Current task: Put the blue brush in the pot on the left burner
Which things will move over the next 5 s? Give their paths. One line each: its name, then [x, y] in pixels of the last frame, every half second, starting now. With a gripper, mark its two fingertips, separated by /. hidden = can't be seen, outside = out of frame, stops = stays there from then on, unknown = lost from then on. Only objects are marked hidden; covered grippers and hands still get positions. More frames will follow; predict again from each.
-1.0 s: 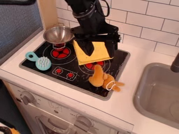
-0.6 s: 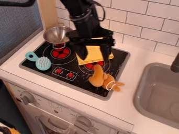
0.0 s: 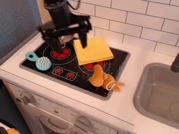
light blue brush: [39, 61] [39, 61] [39, 61] [39, 61] [39, 60] [40, 59] [40, 57] [43, 55] [53, 40] [85, 30] [119, 35]
black robot gripper: [60, 53]/[84, 47] [35, 56]/[59, 45] [22, 64]/[41, 55] [27, 70]/[45, 58] [32, 70]/[48, 57] [37, 69]/[51, 57] [42, 69]/[54, 57] [43, 67]/[57, 55] [50, 54]/[68, 43] [81, 43]/[99, 37] [112, 47]/[131, 46]

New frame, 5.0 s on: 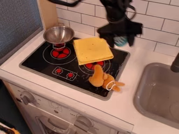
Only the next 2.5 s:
light blue brush: [119, 35] [129, 47] [133, 57] [133, 58] [133, 58] [134, 59]
black robot gripper: [112, 47]/[131, 46] [120, 58]/[138, 59] [122, 67]/[140, 68] [122, 61]/[141, 62] [122, 55]/[142, 55] [121, 50]/[143, 50]

